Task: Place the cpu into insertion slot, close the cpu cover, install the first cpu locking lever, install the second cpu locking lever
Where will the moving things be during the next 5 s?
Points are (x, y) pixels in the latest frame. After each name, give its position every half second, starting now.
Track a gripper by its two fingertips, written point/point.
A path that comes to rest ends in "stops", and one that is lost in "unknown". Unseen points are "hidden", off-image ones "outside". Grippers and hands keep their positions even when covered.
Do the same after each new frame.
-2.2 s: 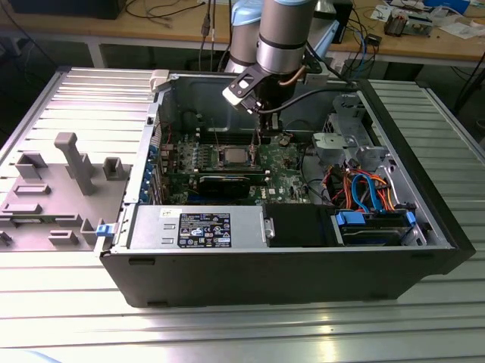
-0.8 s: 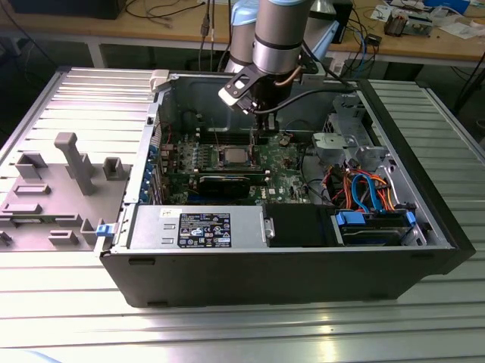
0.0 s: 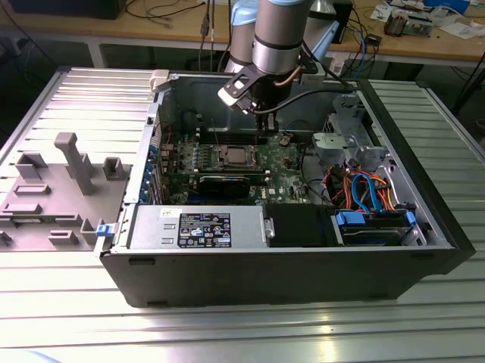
gripper: (261, 143)/(261, 142) (258, 143)/(258, 143) (252, 145)/(252, 145) (244, 149)/(244, 149) (235, 151)/(235, 151) (230, 152)/(230, 152) (227, 154)/(227, 154) (226, 156)/(226, 156) (226, 155)/(226, 154) (226, 154)/(226, 154) (230, 155)/(230, 154)

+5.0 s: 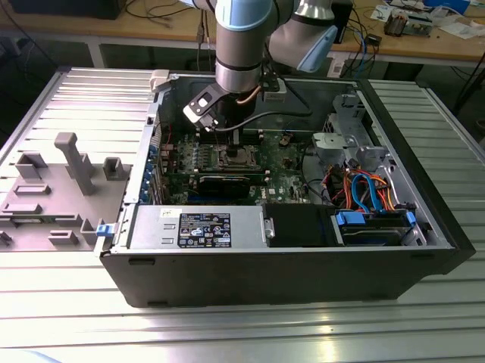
gripper: (230, 155)/(230, 154) (236, 155)/(236, 155) (237, 155)/(237, 155) (237, 155)/(237, 154) (237, 154)/(237, 154) (237, 152)/(237, 152) (238, 150)/(238, 150) (238, 145)/(238, 145) stops

